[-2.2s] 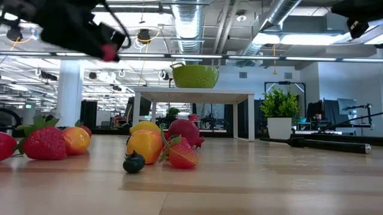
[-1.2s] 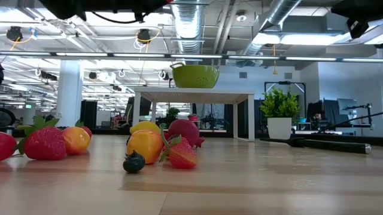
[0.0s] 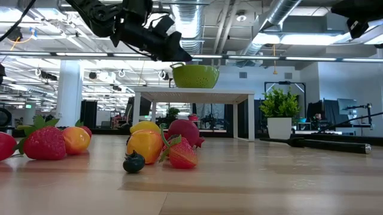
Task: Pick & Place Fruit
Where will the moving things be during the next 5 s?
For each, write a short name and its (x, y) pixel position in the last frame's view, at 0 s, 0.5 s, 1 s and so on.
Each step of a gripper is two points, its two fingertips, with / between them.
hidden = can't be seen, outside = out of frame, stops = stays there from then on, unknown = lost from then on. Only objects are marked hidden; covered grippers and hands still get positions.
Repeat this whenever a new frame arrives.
small strawberry: (81, 133) (81, 133) (81, 133) (81, 133) (81, 133) (81, 133) (80, 133) (81, 133) (81, 133) (81, 133) (124, 95)
robot's left gripper: (188, 60)/(191, 60) (187, 61)/(191, 60) (189, 41)/(193, 39) (179, 21)/(178, 16) (120, 69)/(102, 68) (106, 91)/(77, 89) (93, 131)/(63, 133) (96, 144)/(68, 147) (91, 145)/(72, 147) (91, 145)/(72, 147) (116, 130)/(102, 131)

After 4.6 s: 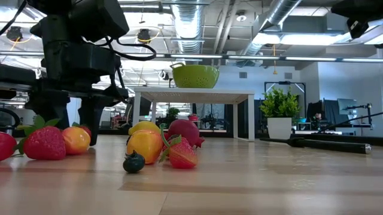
small strawberry: (81, 133) (134, 86) (173, 43) (184, 29) (187, 41) hidden hidden hidden hidden hidden hidden
robot's left gripper: (92, 145)/(72, 147) (133, 116)/(121, 116) (186, 31)/(186, 26) (184, 26)/(188, 22) (186, 58)/(191, 57) (187, 68)/(192, 67) (187, 65)/(194, 63) (188, 18)/(189, 12) (156, 31)/(143, 25) (100, 50)/(71, 45) (54, 74)/(16, 63)

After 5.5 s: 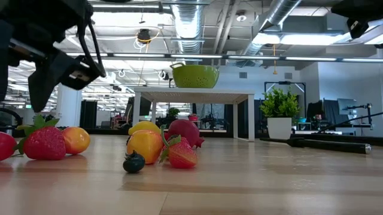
large leafy strawberry: (44, 141) (44, 141) (44, 141) (43, 141) (44, 137) (95, 110) (143, 69) (172, 28) (189, 12) (189, 33) (190, 54)
smooth red oval fruit: (0, 146) (0, 146) (4, 148) (7, 150) (9, 150) (5, 149) (1, 148) stops
robot's left gripper: (39, 110)/(4, 101) (43, 122)/(14, 116) (41, 137)/(11, 131) (35, 135)/(23, 133) (32, 132)/(32, 132) (84, 110)/(84, 110) (152, 75)/(152, 75) (178, 5)/(178, 5) (188, 26)/(188, 26) (188, 56)/(188, 56) (186, 63)/(186, 62)

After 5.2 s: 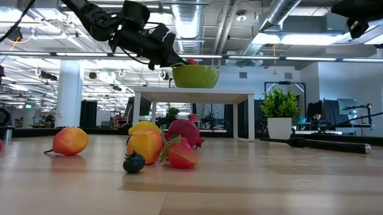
orange-red pear: (70, 142) (70, 142) (70, 142) (70, 142) (70, 142) (70, 142) (70, 142) (70, 142) (66, 142) (59, 141) (67, 140)
robot's left gripper: (186, 65)/(186, 65) (185, 64)/(187, 63) (187, 38)/(189, 35) (178, 8)/(176, 2) (125, 26)/(112, 15) (96, 76)/(71, 67) (86, 101)/(52, 94) (97, 98)/(52, 91) (99, 110)/(57, 105) (93, 149)/(53, 148) (86, 156)/(53, 156)

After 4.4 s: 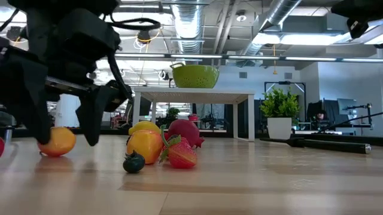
orange-red pear: (57, 142) (68, 141) (64, 139) (128, 67) (173, 23) (184, 35) (184, 57) (183, 57) hidden hidden hidden
robot's left gripper: (93, 144)/(50, 142) (88, 155)/(52, 155) (79, 151)/(56, 151) (132, 93)/(120, 91) (183, 11)/(184, 6) (191, 43)/(194, 40) (189, 58)/(192, 56) (188, 58)/(191, 57) (185, 49)/(192, 46) (181, 10)/(184, 1) outside

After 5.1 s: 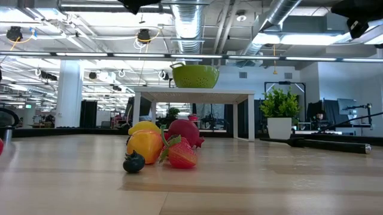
robot's left gripper: (161, 1)/outside outside outside (56, 13)/outside (74, 36)/(43, 16) (41, 52)/outside (11, 70)/outside outside (23, 118)/outside (20, 136)/outside (31, 146)/outside

